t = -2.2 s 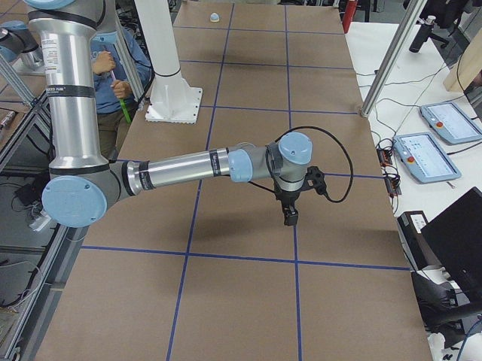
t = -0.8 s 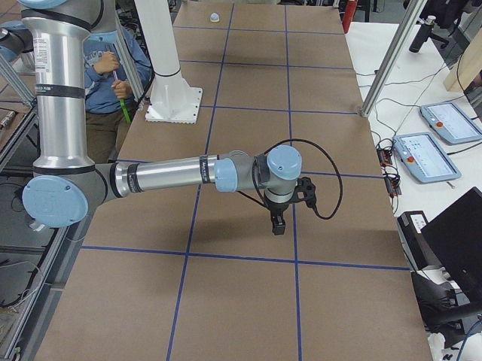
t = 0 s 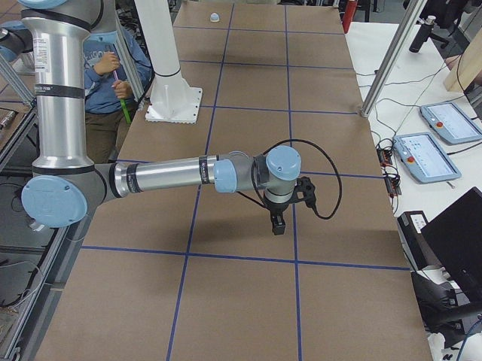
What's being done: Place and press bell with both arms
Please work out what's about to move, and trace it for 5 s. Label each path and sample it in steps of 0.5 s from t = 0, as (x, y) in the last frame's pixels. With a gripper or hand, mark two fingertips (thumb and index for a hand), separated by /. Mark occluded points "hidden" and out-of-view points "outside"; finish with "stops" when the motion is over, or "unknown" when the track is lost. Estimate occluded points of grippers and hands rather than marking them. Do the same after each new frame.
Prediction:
robot's left gripper: outside outside/(255, 0) outside/(242, 5) (228, 5)/(229, 10) (221, 8)/(223, 12) (220, 11)/(220, 16) (216, 11)/(215, 17) (215, 11)/(214, 17) stops
robot's right gripper: (270, 205)/(276, 230) (269, 207)/(274, 232) (267, 206)/(272, 231) (265, 207)/(270, 231) (261, 205)/(267, 228) (261, 203)/(267, 226) (259, 203)/(266, 226) (257, 204)/(264, 226) stops

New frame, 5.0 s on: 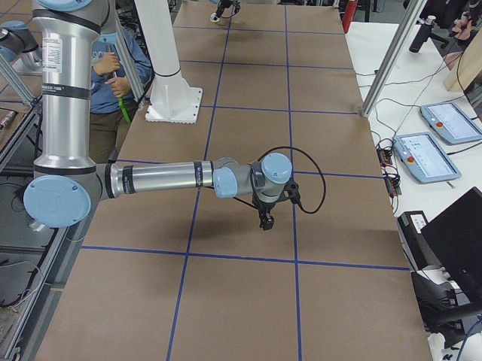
small blue and white bell: (215, 17) (215, 17) (215, 17) (215, 17) (218, 16) (226, 19) (251, 31) (274, 44) (270, 80) (264, 96) (260, 104)
hand on the left: (113, 53)/(119, 62) (81, 54)/(82, 59) (50, 54)/(45, 56) (19, 55)/(8, 53) (16, 54)/(4, 51) (15, 53)/(3, 50) (17, 52)/(3, 50) (18, 50)/(4, 49) (18, 52)/(5, 51) stops
robot's left gripper: (215, 15)/(213, 20) (216, 15)/(214, 21) (215, 17)/(214, 22) (214, 17)/(213, 21) (214, 17)/(213, 21) (226, 18)/(224, 22) (256, 28)/(255, 32) (276, 48)/(275, 54) (269, 82)/(269, 89) (262, 99)/(263, 107) (261, 101)/(261, 108)

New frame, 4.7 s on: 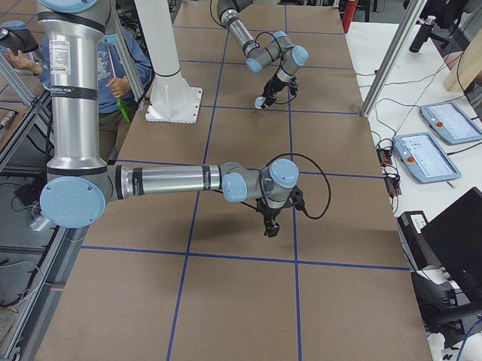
hand on the left: (20, 51)/(8, 50) (20, 51)/(8, 51) (21, 52)/(9, 51) (23, 51)/(11, 50) (30, 45)/(19, 44) (37, 39)/(27, 38) (42, 38)/(32, 36) (46, 38)/(37, 37) (50, 38)/(41, 37) stops
robot's left gripper: (261, 100)/(262, 108) (261, 101)/(261, 109) (260, 103)/(260, 111) (260, 103)/(260, 112) (269, 90)/(271, 100) (272, 61)/(274, 69) (273, 44)/(274, 50) stops
robot's right gripper: (259, 212)/(267, 233) (259, 211)/(267, 232) (259, 211)/(267, 232) (259, 210)/(267, 231) (271, 186)/(278, 206) (276, 134)/(278, 151) (262, 102)/(260, 113) (259, 101)/(259, 102) (259, 101)/(259, 101) (260, 105)/(260, 105) (262, 100)/(262, 100)

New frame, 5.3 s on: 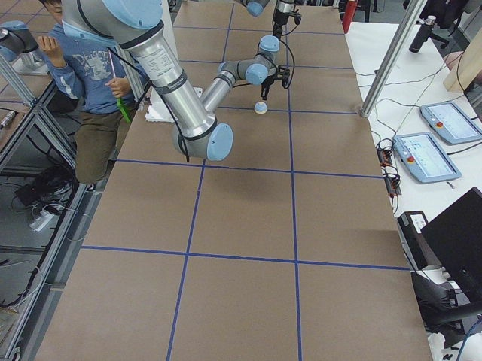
hand on the left: (53, 38)/(43, 37) (61, 41)/(51, 40) (68, 43)/(59, 42) (72, 45)/(65, 44) (76, 46)/(72, 45) (81, 48)/(76, 45) (83, 47)/(78, 45) (84, 47)/(79, 45) (87, 47)/(81, 45) (91, 48)/(85, 45) (92, 48)/(85, 45)
robot's left gripper: (272, 41)/(273, 48) (273, 32)/(272, 37) (273, 9)/(270, 14) outside/(266, 1) outside outside outside outside outside stops
robot's right gripper: (264, 100)/(264, 100) (266, 124)/(266, 124) (271, 167)/(271, 171) (265, 200)/(268, 221) (263, 210)/(266, 236) (263, 209)/(267, 234) (264, 201)/(268, 227) (267, 194)/(272, 220) (268, 199)/(274, 224) (264, 197)/(269, 221) (262, 195)/(267, 219)

